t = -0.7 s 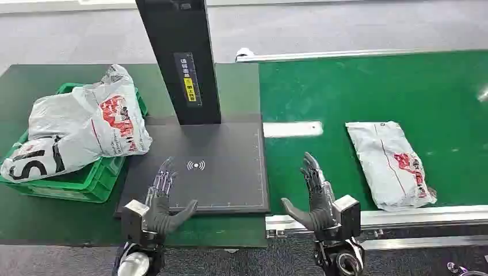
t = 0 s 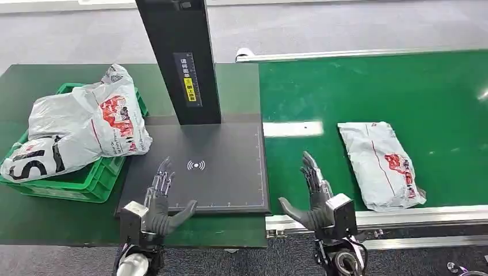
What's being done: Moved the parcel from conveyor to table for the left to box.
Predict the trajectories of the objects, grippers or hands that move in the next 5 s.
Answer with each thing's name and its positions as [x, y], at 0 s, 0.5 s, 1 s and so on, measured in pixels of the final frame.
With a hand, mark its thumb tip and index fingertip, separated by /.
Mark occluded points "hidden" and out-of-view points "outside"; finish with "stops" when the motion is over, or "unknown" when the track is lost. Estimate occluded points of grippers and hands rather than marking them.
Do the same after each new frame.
white parcel bag with red print: [380, 165] [373, 165] [367, 166] [363, 165] [364, 155] [381, 125] [361, 105] [219, 131] [203, 162] [204, 168] [207, 172]
left robot hand: [194, 201]/[169, 158] [189, 199]/[163, 156] [187, 195]/[162, 153] [190, 191]/[165, 152] [185, 195]/[156, 158] [167, 185]/[126, 153] [151, 176]/[99, 147] [144, 172]/[82, 141] [147, 175]/[87, 142] [163, 182]/[111, 146] [192, 198]/[163, 158]
right robot hand: [281, 198]/[305, 152] [327, 183]/[352, 145] [357, 181]/[379, 150] [352, 198]/[369, 171] [351, 189]/[369, 163] [358, 172]/[377, 147] [342, 160]/[358, 138] [252, 171]/[248, 151] [228, 186]/[216, 159] [220, 185]/[209, 146] [232, 190]/[241, 141]

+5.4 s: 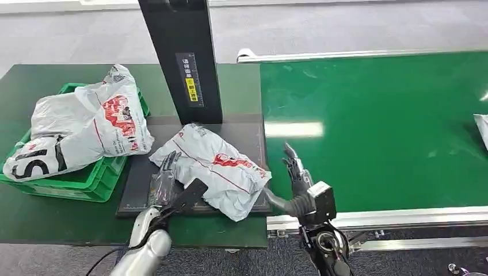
white parcel bag with red print: [213, 170] [216, 188] [216, 186] [145, 148] [101, 90] [69, 75] [75, 91] [79, 93] [89, 97] stops
white parcel bag with red print: [486, 132] [484, 137] [483, 140] [481, 143] [479, 146] [476, 148] [474, 150] [470, 152] [465, 154] [460, 156] [455, 157]
left robot hand: [192, 186]/[176, 152] [190, 178]/[184, 165] [188, 179]/[181, 167] [113, 149]/[73, 143] [81, 89]/[52, 85] [50, 72]/[23, 51] [53, 91]/[33, 74] [59, 93]/[40, 76] [76, 112]/[57, 91] [55, 125]/[38, 104] [44, 136]/[14, 105]
right robot hand: [265, 189]/[287, 143] [288, 194]/[316, 154] [293, 194]/[321, 155] [298, 196]/[327, 157] [301, 198]/[333, 160] [297, 191]/[327, 152] [293, 190]/[322, 151] [293, 190]/[322, 151] [293, 193]/[322, 155] [295, 195]/[325, 158] [297, 194]/[330, 157]

